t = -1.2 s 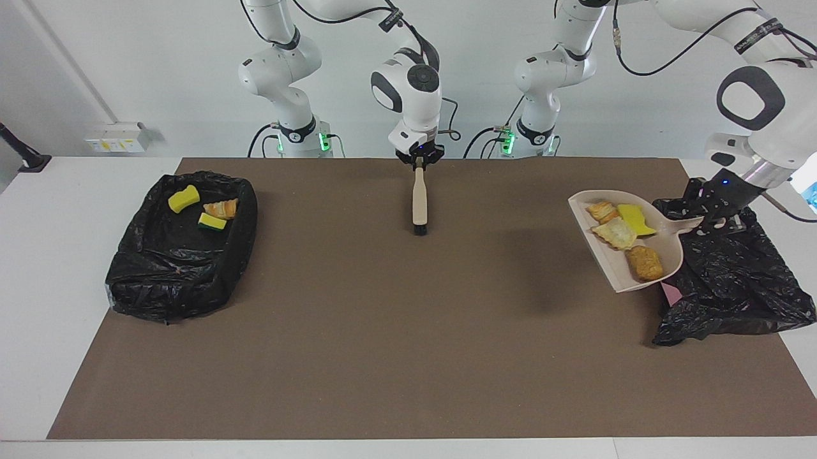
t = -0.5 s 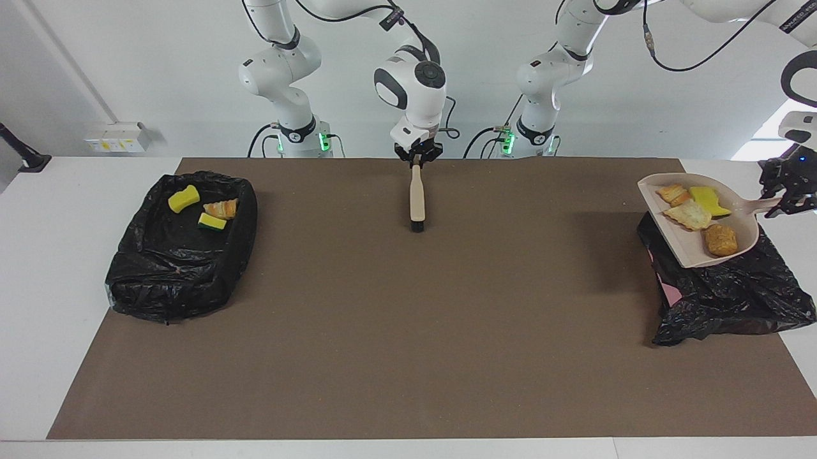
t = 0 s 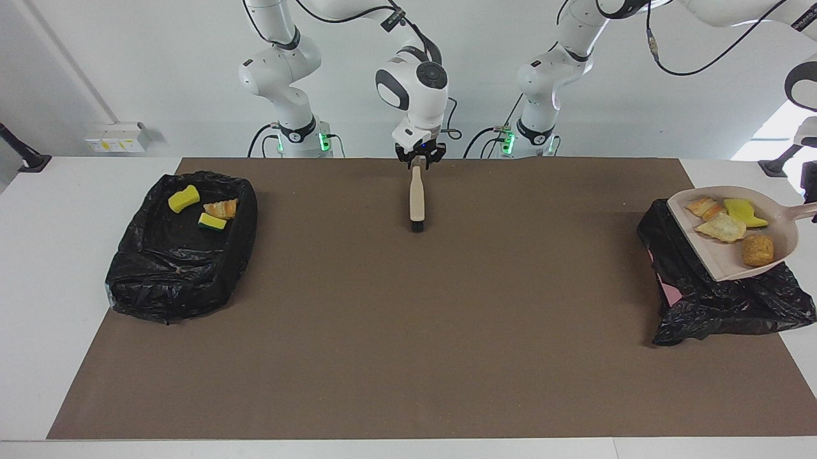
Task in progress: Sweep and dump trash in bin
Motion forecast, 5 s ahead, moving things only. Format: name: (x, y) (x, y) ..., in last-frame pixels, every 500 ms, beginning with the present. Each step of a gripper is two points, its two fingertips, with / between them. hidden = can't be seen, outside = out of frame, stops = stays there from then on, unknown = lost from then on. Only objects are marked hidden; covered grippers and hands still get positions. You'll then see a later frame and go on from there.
beige dustpan: (737, 231) (764, 249) (790, 230) (780, 223) (730, 230) (688, 240) (604, 260) (555, 260) (494, 265) (468, 275) (446, 286)
yellow sponge piece: (744, 213) (762, 231) (744, 230) (720, 223) hidden hidden (725, 224) stops
striped croissant piece: (705, 208) (725, 229) (723, 248) (728, 256) hidden hidden (728, 256) stops
pale bread piece: (723, 228) (733, 249) (697, 241) (698, 241) hidden hidden (698, 241) stops
golden brown bread roll: (757, 250) (772, 266) (712, 273) (710, 273) (710, 273) hidden (710, 273) stops
robot's left gripper: outside outside outside outside (774, 176)/(787, 184) (678, 195)/(693, 200) (606, 202)/(620, 205) (533, 206)/(546, 207) (475, 218)/(488, 220) (432, 246)/(443, 248) (422, 255)/(449, 256)
robot's right gripper: (410, 171)/(439, 172) (390, 195)/(424, 195) (378, 210)/(414, 210) (320, 220)/(361, 221) (270, 199)/(314, 204) (221, 167)/(269, 172) (165, 151)/(212, 155) (170, 146)/(217, 149) stops

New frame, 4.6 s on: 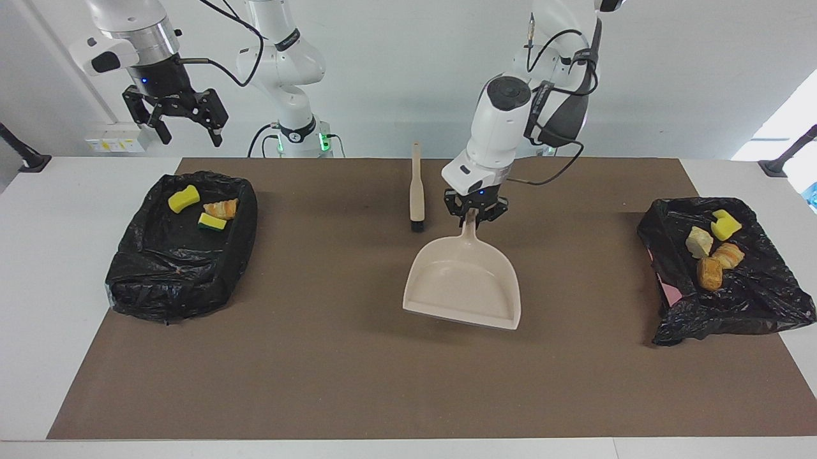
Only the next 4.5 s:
beige dustpan: (463, 277) (442, 288) (423, 297) stops
robot's left gripper: (427, 248)/(438, 250) (425, 255)/(457, 256) (480, 269)/(516, 264) (540, 273)/(574, 265) (592, 247)/(633, 246) (611, 205)/(655, 205) (625, 183)/(669, 183) (630, 175)/(675, 176) (636, 174)/(681, 175) (635, 169)/(679, 170)

